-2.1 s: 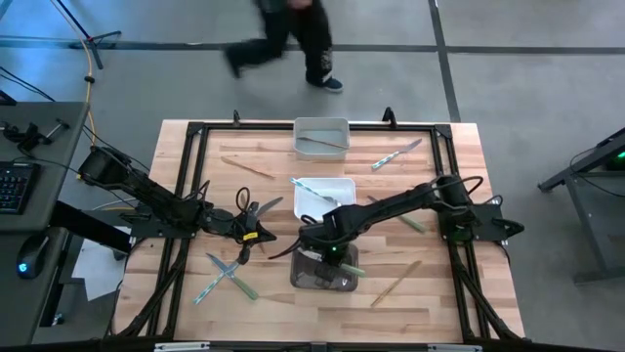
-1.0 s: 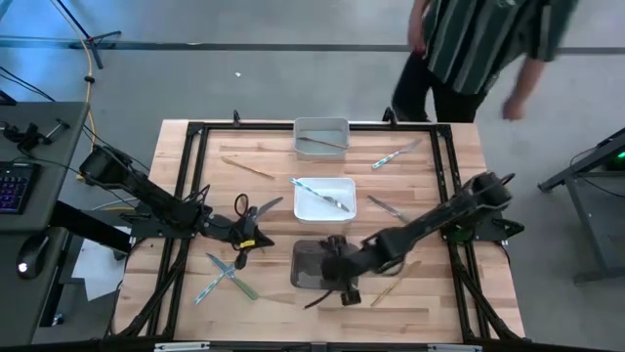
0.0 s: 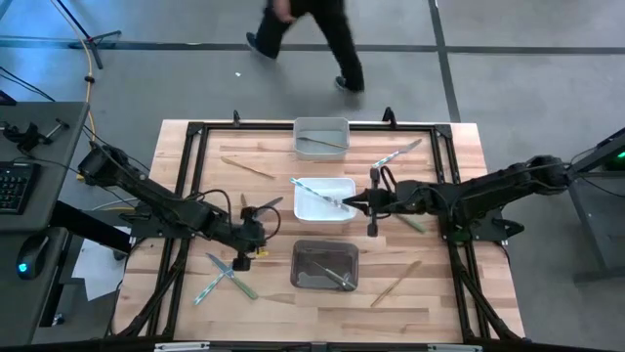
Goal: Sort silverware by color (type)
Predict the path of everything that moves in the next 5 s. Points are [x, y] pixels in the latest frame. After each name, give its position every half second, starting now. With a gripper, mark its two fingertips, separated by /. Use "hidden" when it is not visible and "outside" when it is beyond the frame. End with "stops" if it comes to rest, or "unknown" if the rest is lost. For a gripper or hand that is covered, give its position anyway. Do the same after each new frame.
slim gold knife: [253, 223] [253, 223] [253, 223] [253, 222] hidden [269, 206] [276, 203] [281, 199] [281, 199] [292, 186] [311, 148]
robot's left gripper: [265, 243]/[264, 244] [256, 236]/[253, 243] [257, 222]/[255, 229] [254, 221]/[251, 225] [259, 220]/[258, 221] [268, 215]/[267, 216] [279, 203]/[279, 204] [286, 199]/[286, 200] [286, 199]/[286, 199] [282, 184]/[284, 193] [277, 187]/[279, 197]
robot's right gripper: [342, 201]/[342, 201] [342, 198]/[342, 198] [342, 199]/[342, 199] [342, 200]/[342, 200] [342, 201]/[342, 201] [342, 201]/[342, 201] [321, 206]/[321, 200] [292, 205]/[294, 191] [289, 196]/[289, 194] [294, 182]/[294, 181] [316, 127]/[316, 127]

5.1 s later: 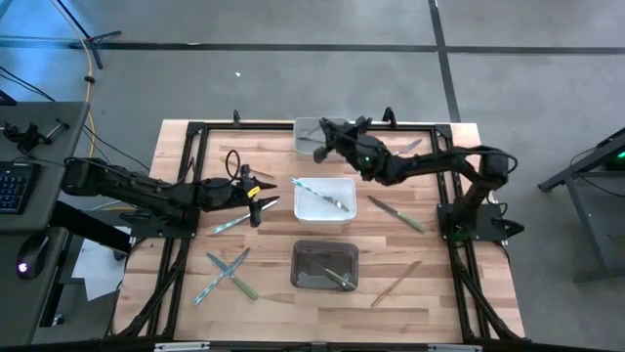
robot's left gripper: [277, 187]/[279, 197] [277, 187]/[279, 197] [277, 187]/[279, 197] [277, 188]/[279, 198] [277, 192]/[279, 201] [265, 212]/[266, 219] [244, 235]/[245, 244] [240, 250]/[242, 260] [240, 250]/[242, 260] [240, 253]/[241, 258] [239, 257]/[239, 258]
robot's right gripper: [320, 120]/[320, 120] [319, 119]/[319, 119] [322, 125]/[325, 123] [325, 128]/[332, 124] [331, 146]/[331, 145] [349, 156]/[349, 155] [347, 173]/[347, 173] stops

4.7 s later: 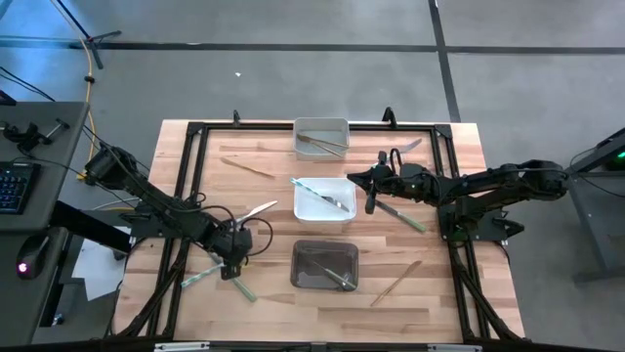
knife with teal patterned handle: [215, 268] [215, 268] [214, 264] [214, 257] hidden [258, 217] [259, 217] [261, 216] [284, 202] [315, 183] [321, 187]
robot's left gripper: [240, 254]/[240, 257] [239, 257]/[239, 258] [238, 253]/[238, 253] [246, 238]/[246, 238] [256, 224]/[256, 224] [265, 211]/[265, 211] [266, 209]/[266, 209] [266, 208]/[266, 208] [252, 205]/[252, 205] stops
robot's right gripper: [347, 177]/[347, 177] [347, 177]/[347, 176] [347, 177]/[347, 177] [346, 178]/[346, 178] [331, 205]/[331, 205] [297, 222]/[298, 210] [270, 223]/[271, 211] [263, 220]/[263, 219] [278, 205]/[278, 205] [309, 186]/[309, 186] [319, 196]/[319, 196]

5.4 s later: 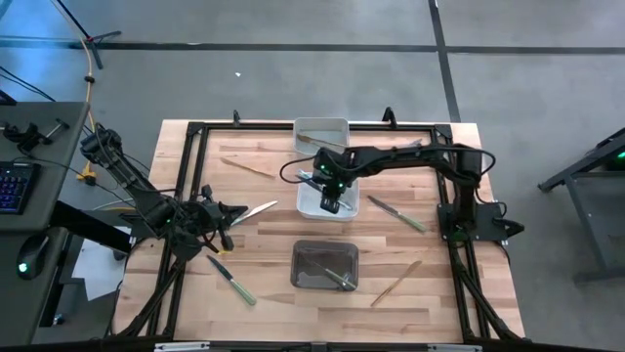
knife with teal patterned handle: [325, 190] [326, 192] [326, 192] [326, 191] [321, 188] [313, 183] [309, 179] [305, 174] [304, 172] [304, 169] [283, 184]
robot's left gripper: [247, 207]/[247, 207] [248, 208]/[248, 208] [255, 209]/[256, 210] [275, 193]/[275, 201] [289, 176]/[288, 179] [296, 167]/[294, 172] [295, 159]/[293, 162] [292, 151]/[291, 154] [290, 147]/[289, 149] [290, 145]/[289, 147] [286, 138]/[285, 140]
robot's right gripper: [322, 197]/[322, 197] [321, 197]/[321, 197] [297, 189]/[297, 189] [312, 182]/[312, 182] [302, 182]/[302, 182] [297, 180]/[297, 180] [296, 181]/[296, 181] [295, 181]/[295, 181] [295, 181]/[295, 181] [294, 175]/[295, 172] [295, 172]/[297, 163]

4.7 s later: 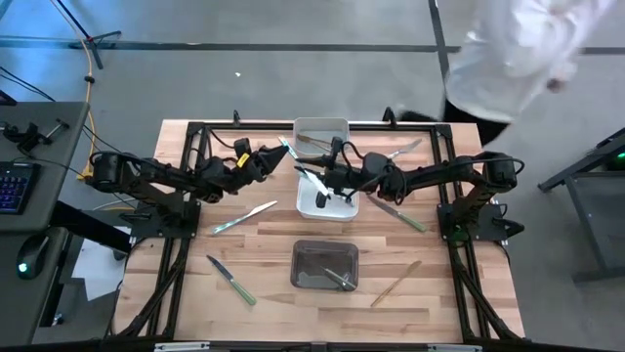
knife with teal patterned handle: [304, 167] [270, 194] [255, 206] [254, 208] [254, 209] [254, 211] [259, 216] [267, 217] [272, 214] stops
robot's left gripper: [289, 143]/[288, 145] [287, 140]/[286, 141] [288, 166]/[288, 166] [267, 195]/[267, 195] [246, 212]/[249, 217] [246, 215]/[249, 222] [247, 220]/[247, 221] [253, 224]/[253, 224] [260, 222]/[260, 223] stops
robot's right gripper: [295, 170]/[295, 167] [295, 172]/[299, 159] [312, 174]/[314, 166] [327, 183]/[327, 181] [327, 186]/[327, 185] [327, 189]/[327, 187] [327, 189]/[327, 187] [327, 197]/[327, 194] [299, 213]/[299, 204] [288, 207]/[286, 200] [289, 202]/[289, 202]

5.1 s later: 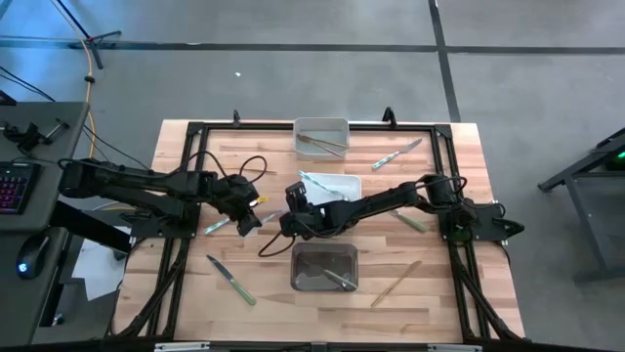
knife with teal patterned handle: [277, 213] [293, 202] [289, 186] [286, 194] [285, 195] [284, 195] [281, 194] [267, 191] [263, 189] [279, 189] [283, 190]
robot's left gripper: [260, 223]/[260, 224] [260, 199]/[263, 208] [253, 185]/[255, 195] [257, 189]/[260, 198] [272, 180]/[277, 186] [282, 171]/[288, 177] [279, 171]/[285, 177] [279, 178]/[280, 179] [275, 180]/[276, 182] [288, 178]/[288, 179] [286, 184]/[286, 186]
robot's right gripper: [290, 202]/[290, 202] [296, 201]/[296, 201] [317, 190]/[317, 190] [317, 201]/[317, 201] [330, 202]/[330, 202] [338, 201]/[338, 201] [338, 201]/[338, 201] [338, 201]/[338, 201] [339, 201]/[339, 201] [328, 210]/[328, 210] [290, 200]/[292, 189]

